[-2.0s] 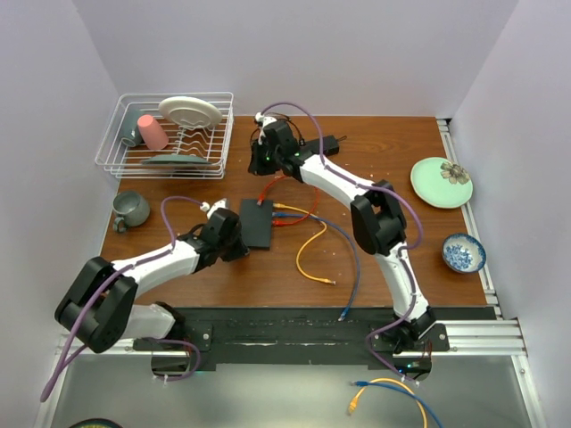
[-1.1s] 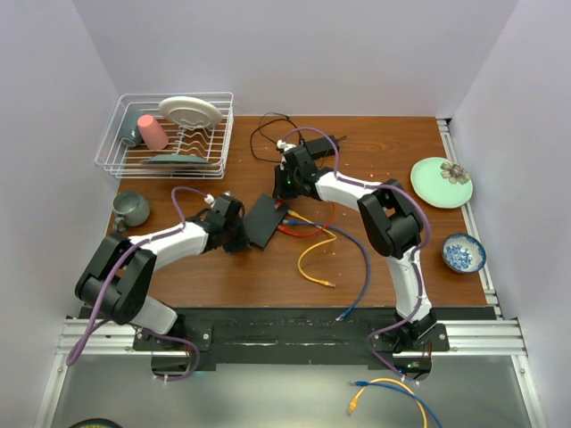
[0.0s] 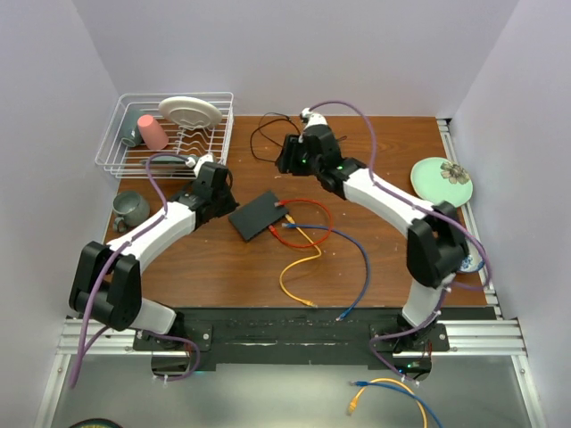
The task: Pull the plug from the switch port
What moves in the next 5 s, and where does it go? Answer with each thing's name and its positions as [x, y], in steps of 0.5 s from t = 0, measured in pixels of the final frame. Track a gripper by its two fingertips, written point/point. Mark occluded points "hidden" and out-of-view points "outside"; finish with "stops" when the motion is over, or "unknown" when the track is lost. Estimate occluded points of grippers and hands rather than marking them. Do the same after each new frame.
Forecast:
blue ethernet cable: [339, 260] [339, 260] [339, 260] [339, 260] [339, 260] [339, 260] [339, 260] [339, 260] [346, 246] [357, 191] [374, 158]
robot's left gripper: [234, 205]/[234, 205] [256, 207]/[256, 207] [266, 209]/[266, 209] [266, 209]/[266, 209] [266, 209]/[266, 209] [266, 209]/[266, 209] stops
robot's right gripper: [277, 163]/[291, 164] [304, 197]/[318, 198] [285, 218]/[298, 214] [282, 226]/[295, 220] [286, 215]/[292, 212] [312, 190]/[327, 188] [351, 227]/[367, 230] [358, 255]/[371, 259] [368, 255]/[368, 255] [378, 199]/[378, 199] [403, 143]/[403, 143]

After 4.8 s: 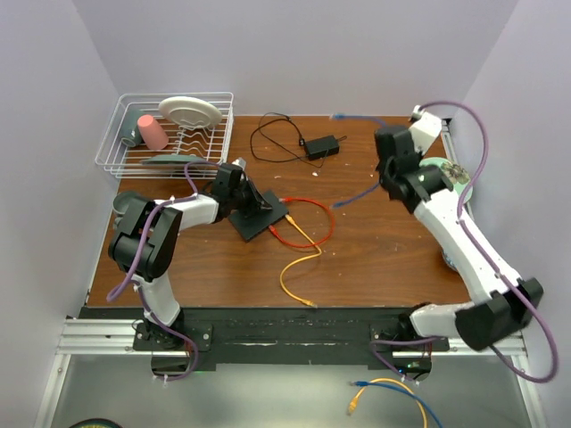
blue ethernet cable: [368, 159] [385, 157] [393, 155] stops
robot's right gripper: [395, 162]/[396, 162] [404, 154]/[404, 154] [393, 139]/[408, 150] [320, 164]/[336, 168] [294, 205]/[309, 204] [287, 215]/[299, 212] [292, 215]/[302, 215] [288, 213]/[296, 214] [288, 214]/[295, 214] [285, 214]/[290, 214] [285, 215]/[290, 215]

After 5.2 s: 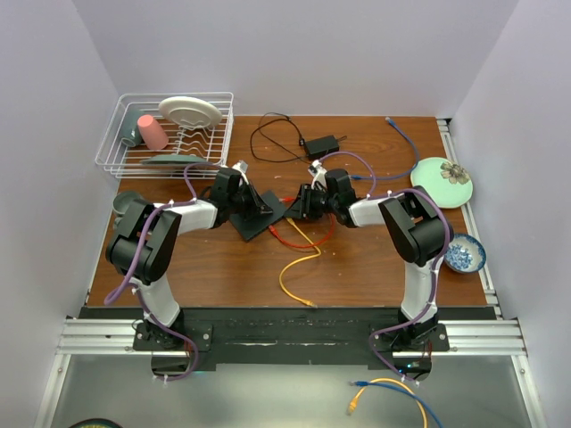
red ethernet cable: [302, 223] [302, 223] [302, 223] [302, 223] [302, 223] [294, 214] [302, 221] stops
yellow ethernet cable: [301, 260] [301, 260] [298, 261] [298, 261] [297, 266] [293, 228] [309, 234] [310, 235] [310, 235] [308, 233] [304, 229]
robot's right gripper: [285, 215]/[290, 215] [286, 216]/[290, 216] [288, 217]/[290, 217] [288, 217]/[289, 217] [293, 223]/[294, 223] [300, 179]/[301, 179] [332, 152]/[332, 152] [310, 202]/[328, 200] [311, 229]/[330, 223] [313, 237]/[330, 231] [319, 215]/[319, 215]

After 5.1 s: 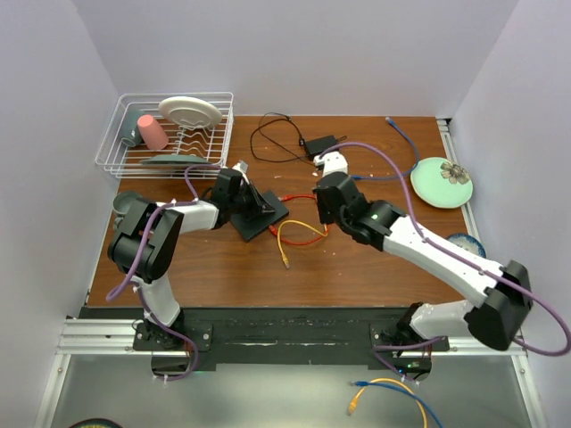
yellow ethernet cable: [302, 227] [302, 225] [302, 218] [318, 190] [327, 170] [339, 170] [368, 134] [364, 129] stops
robot's left gripper: [273, 210]/[273, 210] [273, 210]/[273, 210] [273, 210]/[273, 210] [273, 210]/[273, 210] [274, 210]/[274, 210] [275, 210]/[275, 210] [275, 210]/[275, 210] [275, 211]/[275, 211] [272, 213]/[272, 213] [262, 214]/[262, 214] [259, 221]/[259, 221]
robot's right gripper: [323, 204]/[323, 204] [308, 227]/[326, 218] [312, 227]/[313, 227] [322, 200]/[323, 200] [335, 181]/[336, 181] [336, 184]/[337, 184] [375, 141]/[376, 141] [367, 125]/[378, 131] [335, 114]/[352, 121] [288, 193]/[299, 194] [276, 216]/[284, 217]

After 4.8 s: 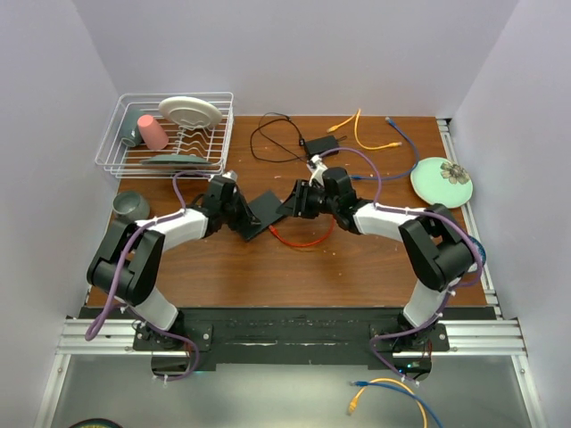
red ethernet cable: [302, 221] [302, 221] [302, 221] [302, 221] [302, 223] [302, 224] [302, 224] [302, 224] [303, 225] [304, 229] [312, 236]
robot's left gripper: [259, 222]/[259, 222] [260, 221]/[260, 221] [260, 220]/[260, 220] [261, 220]/[261, 220] [261, 220]/[261, 220] [261, 219]/[261, 219] [262, 219]/[262, 219] [258, 221]/[258, 221] [265, 241]/[265, 241] [268, 234]/[268, 234] [264, 231]/[264, 231]
robot's right gripper: [277, 210]/[286, 211] [275, 226]/[284, 226] [270, 225]/[279, 225] [269, 226]/[275, 225] [270, 227]/[273, 227] [271, 228]/[272, 228] [271, 228]/[273, 228] [272, 229]/[273, 229] [272, 229]/[273, 229] [273, 231]/[274, 230] [278, 234]/[279, 234]

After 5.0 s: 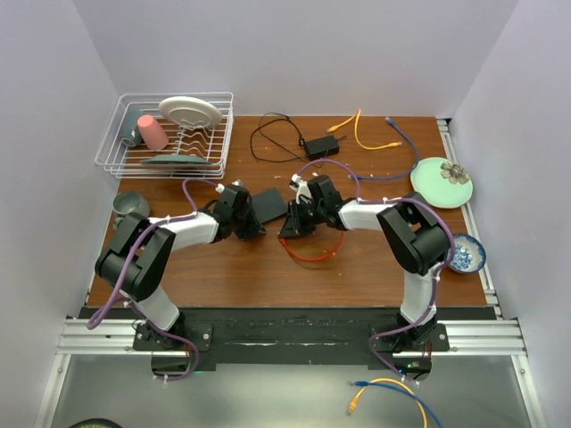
black network switch: [262, 208] [261, 209] [259, 210] [259, 210] [259, 210] [259, 210] [259, 210] [259, 210] [259, 210] [267, 205] [276, 208]
red ethernet cable: [312, 236] [326, 219] [343, 173] [365, 156] [364, 168] [362, 177] stops
robot's left gripper: [263, 230]/[263, 230] [258, 225]/[258, 225] [257, 222]/[258, 222] [255, 227]/[255, 227] [247, 225]/[247, 225] [234, 199]/[234, 199] [218, 220]/[218, 220] [222, 229]/[229, 222] [233, 220]/[237, 217] [241, 208]/[243, 207] [251, 210]/[252, 209]
robot's right gripper: [281, 236]/[283, 235] [292, 199]/[294, 198] [325, 109]/[327, 109] [354, 122]/[356, 122] [350, 116]/[366, 123] [310, 117]/[324, 121] [285, 185]/[293, 186] [278, 192]/[291, 193] [278, 196]/[289, 197] [284, 204]/[293, 204] [294, 215]/[302, 215]

